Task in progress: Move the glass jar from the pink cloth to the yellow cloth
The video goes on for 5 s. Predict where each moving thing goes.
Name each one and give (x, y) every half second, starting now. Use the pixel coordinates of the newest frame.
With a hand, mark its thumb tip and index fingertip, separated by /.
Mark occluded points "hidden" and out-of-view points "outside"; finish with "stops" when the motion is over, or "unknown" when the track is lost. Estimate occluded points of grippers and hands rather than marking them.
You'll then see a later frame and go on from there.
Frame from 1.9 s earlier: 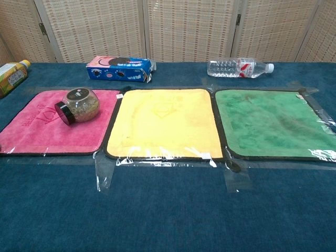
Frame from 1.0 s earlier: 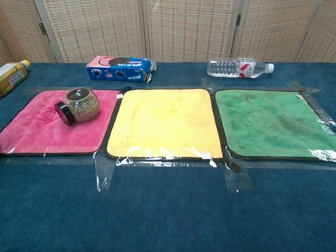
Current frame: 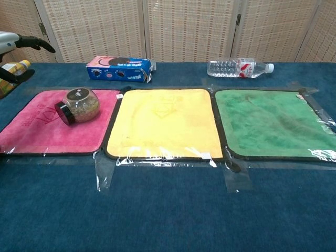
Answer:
glass jar with black lid: (78, 106) (78, 106) (79, 106) (87, 104) (104, 101) (104, 102) (104, 102) (110, 101) (128, 100) (139, 99) (139, 99)
left robot hand: (33, 71)/(54, 51) (38, 96)/(61, 66) (50, 110)/(75, 79) (69, 110)/(94, 81) (89, 111)/(116, 79) (94, 105)/(121, 73) (89, 101)/(113, 71) (91, 98)/(119, 73) (112, 102)/(140, 76) (124, 103)/(150, 72) (116, 99)/(140, 67)

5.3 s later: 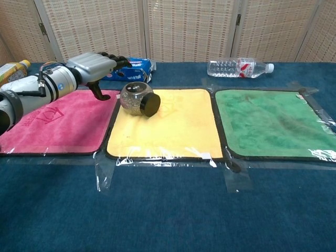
glass jar with black lid: (139, 99) (147, 99) (153, 99) (152, 99) (152, 99) (152, 99) (152, 99) (152, 99) (152, 99) (152, 99) (154, 103)
left robot hand: (109, 97)/(131, 66) (127, 98)/(149, 65) (125, 92)/(146, 57) (76, 72)/(91, 32) (16, 24)/(21, 5) outside outside outside outside outside outside
right robot hand: outside outside outside outside outside (292, 69)/(245, 29) (206, 70)/(170, 46) (173, 81)/(143, 65) (159, 93)/(133, 83) (151, 98)/(131, 91) (153, 105)/(132, 99)

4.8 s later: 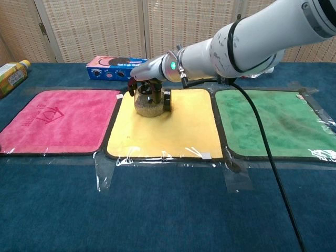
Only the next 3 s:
glass jar with black lid: (152, 100) (158, 106) (161, 109) stops
right robot hand: (151, 101)/(132, 95) (157, 104)/(135, 99) (174, 82)/(152, 75) (197, 69)/(176, 60) outside outside outside

